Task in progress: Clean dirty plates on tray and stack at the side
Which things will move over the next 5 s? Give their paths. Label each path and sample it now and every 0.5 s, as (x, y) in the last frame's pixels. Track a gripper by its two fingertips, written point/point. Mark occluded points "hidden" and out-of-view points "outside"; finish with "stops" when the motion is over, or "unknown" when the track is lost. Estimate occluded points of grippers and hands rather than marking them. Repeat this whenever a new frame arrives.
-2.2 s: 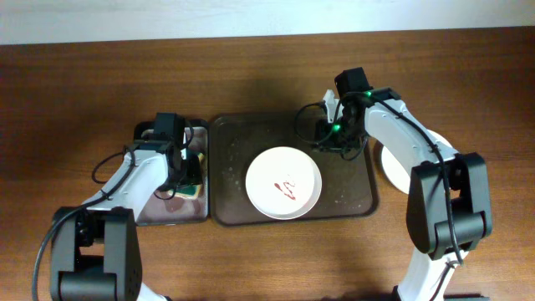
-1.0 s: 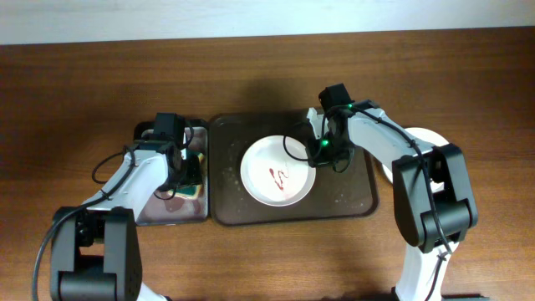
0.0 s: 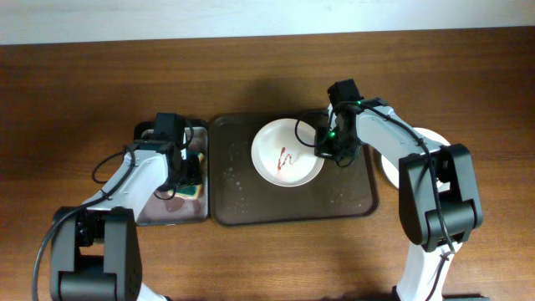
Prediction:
white plate with red stain: (288, 152) (287, 155) (287, 158) (287, 161) (287, 161) (287, 161) (287, 161) (287, 161) (287, 161) (284, 164) (282, 168)
green and yellow sponge: (189, 176) (189, 177) (188, 178) (188, 178) (179, 150) (173, 131) (171, 122) (171, 120) (175, 140) (189, 155) (215, 156)
robot's left gripper: (177, 182)/(197, 178) (177, 178)/(197, 174) (186, 172)/(188, 171) (186, 174)/(186, 174) (176, 148)/(176, 148) (168, 129)/(168, 129) (165, 123)/(165, 123) (165, 123)/(165, 123) (166, 128)/(166, 128) (177, 159)/(177, 159) (229, 149)/(229, 149)
robot's right gripper: (322, 156)/(322, 156) (324, 162)/(324, 162) (321, 167)/(322, 167) (321, 167)/(322, 167) (321, 167)/(322, 167) (321, 167)/(322, 167) (321, 167)/(322, 167) (321, 167)/(322, 167) (321, 167)/(322, 167) (321, 167)/(322, 167) (306, 174)/(312, 174)

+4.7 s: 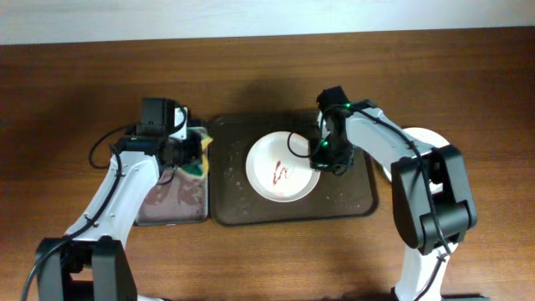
white plate with red stain: (283, 166) (282, 170) (282, 172) (281, 173) (281, 173) (281, 172) (282, 179) stops
green and yellow sponge: (196, 156) (227, 155) (255, 157) (274, 170) (281, 170) (282, 161) (282, 167) (287, 175) (283, 174) (268, 180) (270, 197)
robot's left gripper: (191, 155)/(191, 155) (237, 151)/(237, 151) (260, 155)/(260, 155) (279, 172)/(279, 172) (282, 171)/(282, 171) (281, 164)/(281, 164) (281, 158)/(281, 158) (288, 177)/(288, 177) (283, 171)/(283, 171) (262, 175)/(262, 175) (276, 196)/(276, 196)

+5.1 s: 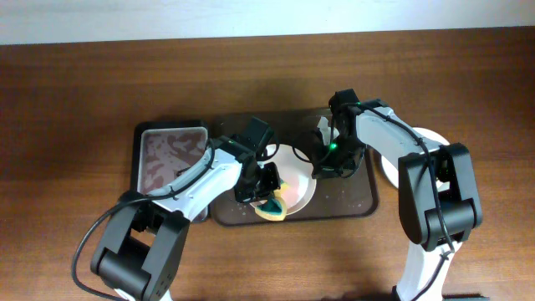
white plate with red stain: (279, 180) (280, 175) (281, 175) (282, 175) (282, 174) (283, 175) (283, 168) (282, 159) stops
green and yellow sponge: (272, 201) (269, 175) (273, 152) (278, 150) (280, 161) (262, 144) (263, 172) (260, 182) (259, 171) (255, 159) (251, 168)
robot's left gripper: (274, 197)/(274, 197) (263, 166)/(263, 166) (273, 141)/(273, 141) (276, 154)/(276, 154) (280, 157)/(280, 157) (260, 142)/(260, 142) (264, 168)/(264, 168) (257, 176)/(257, 176) (259, 172)/(259, 172) (260, 162)/(260, 162) (249, 157)/(249, 157)

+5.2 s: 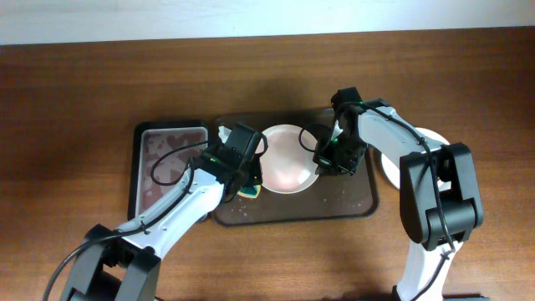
white plate with red stain: (286, 159) (286, 159) (287, 158) (287, 158) (289, 159) (288, 165) (297, 158) (300, 147) (302, 135) (307, 129) (315, 125)
green and yellow sponge: (250, 178) (252, 178) (253, 178) (251, 171) (248, 165) (233, 174) (200, 173) (193, 170) (190, 168) stops
robot's left gripper: (247, 171)/(247, 171) (249, 176)/(249, 176) (242, 166)/(242, 166) (248, 172)/(248, 172) (237, 157)/(237, 157) (233, 178)/(233, 178) (201, 170)/(201, 170) (181, 166)/(181, 166) (186, 164)/(186, 164) stops
robot's right gripper: (317, 174)/(317, 174) (317, 174)/(317, 174) (318, 174)/(318, 174) (318, 175)/(319, 175) (318, 174)/(319, 175) (321, 177)/(322, 177) (331, 164)/(332, 164) (360, 140)/(360, 140) (342, 128)/(343, 128) (344, 120)/(344, 120) (345, 119)/(345, 119)

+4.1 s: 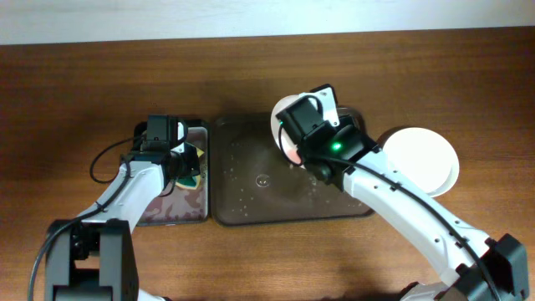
white plate with red stain: (302, 132) (309, 128) (317, 124) (344, 125) (422, 139) (416, 128) (383, 116) (363, 116) (351, 115) (356, 122) (381, 137)
robot's left gripper: (187, 164)/(187, 164) (191, 163)/(191, 163) (187, 163)/(188, 163) (164, 151)/(196, 141) (160, 165)/(198, 153) stops
robot's right gripper: (340, 126)/(340, 126) (344, 119)/(345, 119) (345, 119)/(345, 119) (377, 118)/(377, 118) (476, 153)/(476, 153) (455, 161)/(455, 161) (414, 123)/(414, 123) (389, 109)/(389, 109) (367, 110)/(367, 110) (357, 108)/(357, 108) (420, 142)/(420, 142)

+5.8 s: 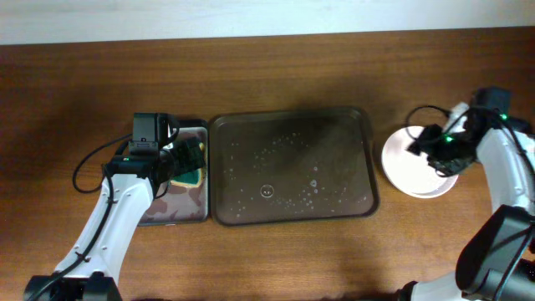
robot's left gripper: (160, 165)/(198, 153) (161, 212)/(201, 200) (160, 224)/(201, 211) (150, 219)/(193, 212) stops
robot's right gripper: (409, 149)/(428, 162) (345, 186)/(377, 186) (348, 182)/(388, 179) (367, 195)/(412, 188) (366, 194)/(411, 188) (386, 204)/(435, 198) (391, 185)/(439, 182) (383, 174)/(428, 171) (373, 183)/(415, 179) stops

